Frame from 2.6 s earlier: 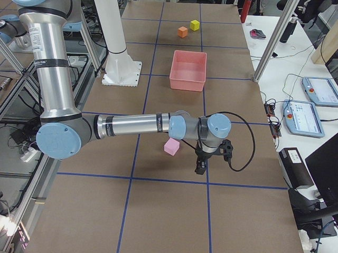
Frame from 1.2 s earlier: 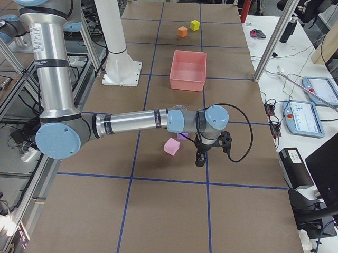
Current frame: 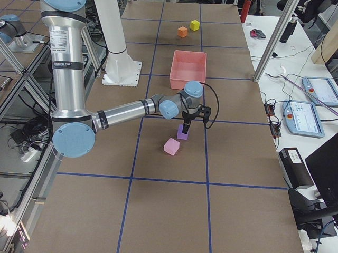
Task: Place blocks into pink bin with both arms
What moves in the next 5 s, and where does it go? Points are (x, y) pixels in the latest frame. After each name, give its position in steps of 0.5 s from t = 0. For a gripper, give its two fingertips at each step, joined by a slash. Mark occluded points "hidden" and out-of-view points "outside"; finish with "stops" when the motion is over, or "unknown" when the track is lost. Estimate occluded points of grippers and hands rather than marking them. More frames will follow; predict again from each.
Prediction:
purple block: (183, 132) (183, 132) (183, 132) (183, 132) (189, 117) (194, 91) (192, 75) (186, 71) (185, 72) (186, 76) (186, 76)
robot's left gripper: outside outside outside outside (190, 6)/(189, 10) (189, 16)/(186, 19) (188, 22)/(184, 26) (186, 25)/(182, 29) (186, 27)/(180, 31) stops
robot's right gripper: (189, 120)/(185, 133) (185, 123)/(182, 135) (184, 125)/(181, 137) (184, 128)/(181, 137) (188, 115)/(186, 123) (198, 85)/(195, 92) (191, 65)/(188, 72) (185, 65)/(182, 71) (184, 66)/(181, 73) (184, 64)/(180, 74) (193, 67)/(189, 77)

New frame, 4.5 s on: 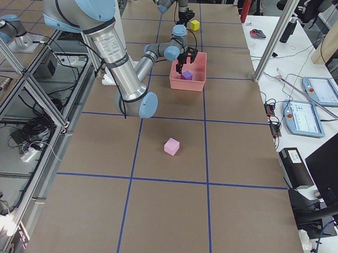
pink block: (172, 147) (172, 147) (172, 147) (172, 147) (172, 147) (172, 147) (172, 147) (172, 147) (172, 147) (172, 146) (174, 133)
orange block: hidden hidden hidden (184, 34) (183, 41) (183, 48) (182, 52) (181, 54) (180, 56) (179, 61) (178, 66)
robot's left gripper: (185, 27)/(179, 32) (184, 29)/(179, 33) (181, 30)/(178, 33) (183, 31)/(183, 34) (181, 38)/(181, 41) (182, 45)/(182, 49) (180, 50)/(180, 54) (179, 51)/(179, 56) (179, 53)/(178, 58) (179, 52)/(178, 59) (183, 41)/(181, 47)
robot's right gripper: (185, 64)/(180, 73) (194, 68)/(190, 78) (198, 84)/(195, 95) (193, 111)/(190, 124) (184, 131)/(179, 143) (183, 137)/(176, 149) (180, 138)/(173, 149) (177, 140)/(170, 151) (173, 140)/(167, 152) (171, 141)/(165, 152) (178, 128)/(174, 136)

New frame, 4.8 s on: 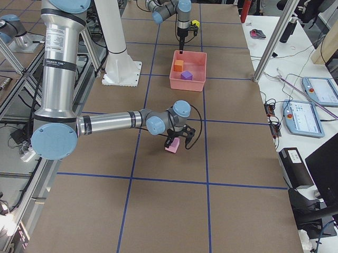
pink block: (172, 144) (177, 112) (182, 80) (183, 65) (179, 66) (176, 67) (176, 70) (176, 72) (176, 73) (176, 73) hidden
robot's left gripper: (182, 47)/(180, 53) (187, 30)/(185, 36) (199, 14)/(195, 20) (207, 9)/(202, 14) (207, 9)/(202, 14) (204, 10)/(199, 15) (201, 14)/(196, 19) (199, 19)/(193, 23) (198, 22)/(192, 26) (197, 25)/(194, 28) (197, 30)/(196, 32)
robot's right gripper: (172, 138)/(168, 146) (194, 103)/(189, 109) (193, 69)/(188, 74) (180, 59)/(176, 64) (176, 63)/(171, 67) (176, 64)/(171, 68) (182, 58)/(175, 65) (192, 52)/(183, 59) (196, 54)/(187, 62) (200, 59)/(191, 67) (204, 72)/(196, 82)

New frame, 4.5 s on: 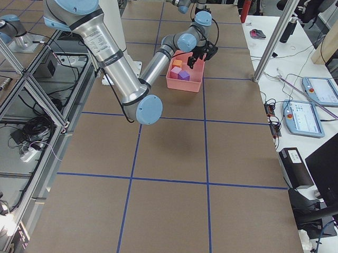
yellow block: hidden hidden (191, 49) hidden hidden hidden hidden hidden hidden (193, 69) (193, 69)
robot's left gripper: (197, 26)/(194, 28) (197, 31)/(195, 33) (194, 40)/(195, 42) (190, 54)/(190, 57) (193, 60)/(193, 63) (193, 62)/(193, 65) (194, 55)/(194, 60) (192, 36)/(191, 40) (192, 14)/(189, 18) outside/(192, 2) outside
robot's right gripper: (200, 60)/(191, 68) (204, 73)/(196, 83) (205, 87)/(199, 97) (205, 90)/(199, 100) (205, 91)/(199, 100) (205, 91)/(199, 100) (206, 89)/(201, 99) (207, 99)/(203, 111) (201, 126)/(201, 141) (199, 137)/(199, 154) (199, 138)/(200, 155)

